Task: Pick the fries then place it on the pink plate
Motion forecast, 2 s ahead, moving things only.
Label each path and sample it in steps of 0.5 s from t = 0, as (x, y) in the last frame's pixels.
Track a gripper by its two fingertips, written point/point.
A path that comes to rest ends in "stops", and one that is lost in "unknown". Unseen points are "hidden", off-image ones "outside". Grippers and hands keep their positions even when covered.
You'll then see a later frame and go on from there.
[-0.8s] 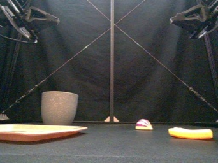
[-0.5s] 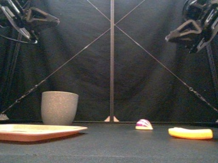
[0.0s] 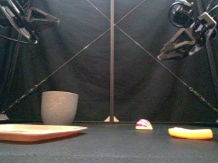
left gripper: (59, 21)/(58, 23) (59, 22)/(58, 24) (59, 26)/(58, 28) (59, 30)/(58, 32) (58, 34)/(58, 36)
right gripper: (158, 57)/(159, 59) (158, 42)/(154, 59) (217, 82)/(193, 90) (194, 103)/(191, 101) (192, 118)/(190, 113)

